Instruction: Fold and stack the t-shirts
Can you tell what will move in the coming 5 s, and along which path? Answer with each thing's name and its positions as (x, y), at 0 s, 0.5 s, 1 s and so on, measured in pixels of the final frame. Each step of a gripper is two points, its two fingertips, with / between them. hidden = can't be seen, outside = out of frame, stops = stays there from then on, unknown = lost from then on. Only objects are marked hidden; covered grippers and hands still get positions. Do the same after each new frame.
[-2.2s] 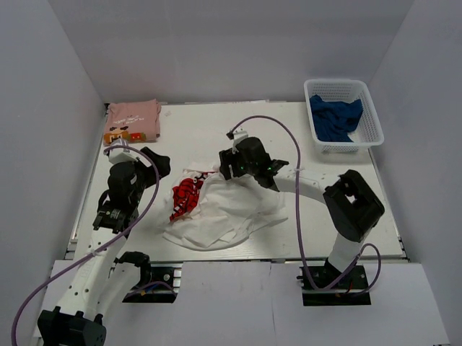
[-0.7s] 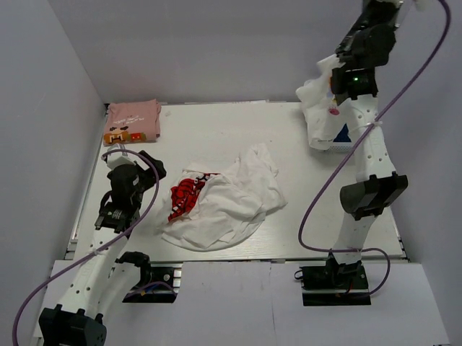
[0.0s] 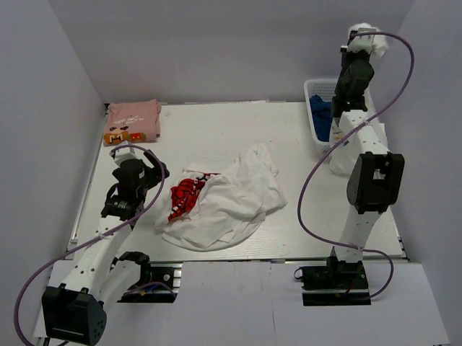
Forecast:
white t-shirt with colorful cartoon print: (357, 119) (353, 127) (350, 130) (351, 127) (350, 123) (348, 117) stops
white t-shirt with dark print: (228, 204) (228, 204) (228, 204) (228, 204) (228, 204) (228, 204) (228, 204) (228, 205) (235, 182) (243, 117) (274, 72)
white t-shirt with red Coca-Cola print: (202, 200) (202, 200) (202, 200) (202, 200) (202, 200) (202, 200) (202, 200) (203, 199) (212, 189) (229, 178) (232, 178)
robot's left gripper: (143, 176)/(163, 164) (143, 176)/(164, 165) (147, 173)/(167, 163) (148, 173)/(168, 163) (147, 173)/(168, 163) (146, 174)/(167, 164) (146, 175)/(167, 164) (149, 179)/(169, 169) (149, 178)/(170, 168) (152, 176)/(172, 166) (153, 176)/(173, 166)
robot's right gripper: (364, 40)/(366, 41) (334, 94)/(356, 99) (338, 153)/(362, 161) (340, 166)/(359, 169) (361, 144)/(361, 144) (351, 93)/(351, 93) (302, 110)/(325, 112) (244, 181)/(263, 177) (252, 178)/(254, 178) (242, 105)/(244, 104) (287, 47)/(291, 46)

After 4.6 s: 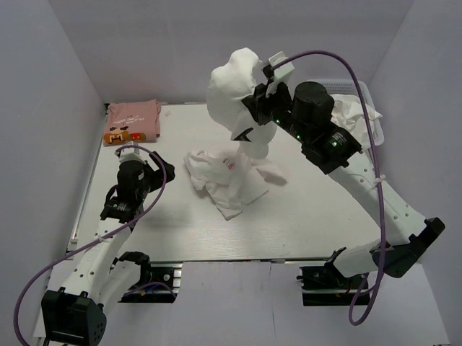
white t-shirt with dark print: (243, 103) (281, 66) (365, 53) (368, 79) (346, 113) stops
white t-shirt with red Coca-Cola print: (232, 178) (232, 178) (232, 178) (232, 178) (232, 178) (233, 176) (235, 169) (237, 157) (236, 152) (233, 180) (234, 192)
robot's left gripper: (152, 176)/(172, 166) (153, 176)/(173, 166) (152, 176)/(172, 167) (155, 179)/(175, 169) (164, 164)/(184, 155) (181, 152)/(200, 144) (198, 164)/(198, 164) (185, 127)/(185, 127) (130, 120)/(130, 120) (144, 131)/(152, 127) (148, 162)/(169, 152)
robot's right gripper: (244, 97)/(246, 95) (303, 39)/(307, 38) (371, 29)/(375, 30) (340, 102)/(357, 105) (304, 87)/(329, 86) (258, 161)/(277, 153) (268, 173)/(270, 172) (291, 127)/(291, 127) (359, 101)/(359, 101) (328, 96)/(328, 96) (278, 126)/(301, 123)

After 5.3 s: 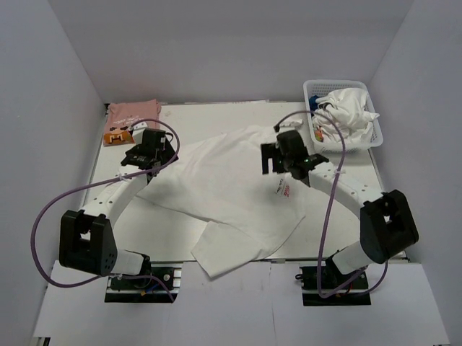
white t-shirt with red Coca-Cola print: (234, 192) (234, 187) (249, 172) (249, 172) (249, 172) (248, 172) (246, 164) (235, 143) (249, 151) (235, 186) (233, 182)
robot's left gripper: (148, 167)/(169, 156) (150, 178)/(170, 165) (147, 196)/(165, 182) (148, 206)/(165, 192) (156, 193)/(156, 193) (157, 194)/(157, 194) (157, 173)/(157, 173) (142, 114)/(142, 114) (97, 109)/(97, 109) (91, 105)/(91, 105) (157, 126)/(157, 126)
robot's right gripper: (264, 166)/(285, 163) (270, 185)/(291, 186) (284, 153)/(305, 152) (264, 169)/(285, 161) (247, 233)/(265, 218) (253, 246)/(260, 239) (271, 193)/(271, 193) (323, 103)/(323, 103) (400, 72)/(400, 72) (398, 56)/(398, 56) (300, 81)/(300, 81)

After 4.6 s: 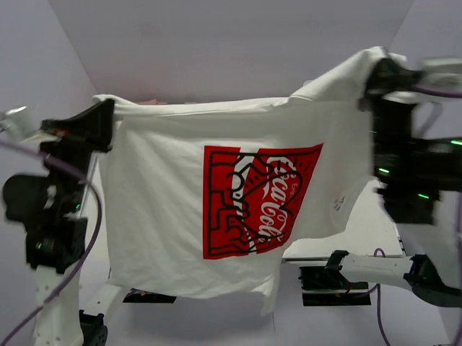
white t-shirt with red Coca-Cola print: (232, 185) (233, 181) (234, 178) (235, 177) (233, 175) (226, 172) (219, 174) (221, 175) (223, 177) (219, 177) (215, 177)
robot's left gripper: (111, 96)/(111, 96) (161, 131)/(164, 129) (165, 122)/(184, 113) (172, 149)/(191, 141) (171, 152)/(189, 144) (152, 150)/(168, 139) (144, 151)/(162, 141) (163, 154)/(182, 144) (170, 164)/(188, 156) stops
robot's right gripper: (375, 47)/(375, 47) (294, 84)/(294, 84) (269, 120)/(288, 112) (273, 151)/(294, 149) (270, 152)/(290, 152) (248, 157)/(265, 155) (267, 145)/(288, 147) (288, 181)/(294, 183) (301, 196)/(301, 196) (248, 169)/(248, 169) (234, 184)/(255, 178)

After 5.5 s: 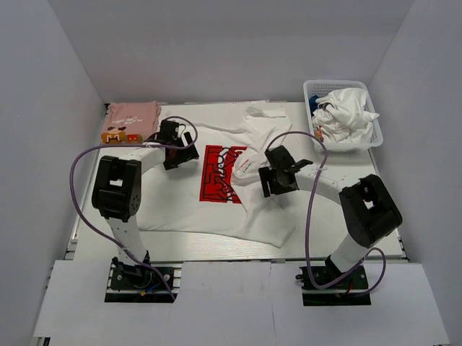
robot's right gripper: (266, 194)/(281, 190) (260, 196)/(260, 196) (209, 224)/(214, 218) (211, 188)/(229, 179) (220, 185)/(237, 184) (222, 182)/(238, 182) (217, 164)/(233, 166) (220, 157)/(238, 157) (228, 159)/(247, 161) (229, 162)/(242, 164) (245, 164)/(245, 164)

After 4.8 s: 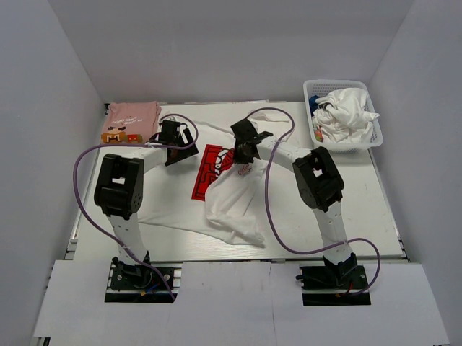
white t-shirt with red Coca-Cola print: (208, 174) (211, 172) (222, 178) (222, 178) (224, 176) (226, 167) (225, 167) (226, 170) (226, 172) (229, 166) (230, 162)
robot's left gripper: (176, 161)/(195, 153) (174, 159)/(192, 151) (171, 160)/(190, 151) (176, 159)/(195, 152) (179, 152)/(198, 145) (175, 151)/(194, 144) (168, 174)/(187, 165) (167, 175)/(185, 165) (166, 176)/(184, 166) (167, 169)/(186, 160) (166, 164)/(185, 155)
robot's right gripper: (237, 162)/(237, 162) (283, 173)/(283, 173) (319, 190)/(338, 198) (281, 157)/(302, 161) (274, 147)/(293, 151) (268, 129)/(286, 130) (233, 173)/(253, 165) (285, 219)/(309, 221) (276, 190)/(299, 193) (273, 165)/(293, 169) (271, 160)/(291, 161)

